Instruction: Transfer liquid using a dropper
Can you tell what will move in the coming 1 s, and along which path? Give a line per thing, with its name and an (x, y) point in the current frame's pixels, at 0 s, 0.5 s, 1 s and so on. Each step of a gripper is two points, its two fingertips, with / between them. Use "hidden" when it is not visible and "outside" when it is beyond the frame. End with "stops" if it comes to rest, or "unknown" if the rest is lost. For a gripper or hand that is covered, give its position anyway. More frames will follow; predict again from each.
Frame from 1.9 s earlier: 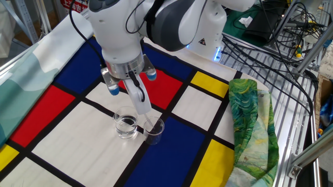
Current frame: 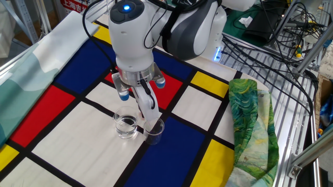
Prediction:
gripper: (143, 113)/(143, 113) (143, 113)/(143, 113) (140, 105)/(147, 121)

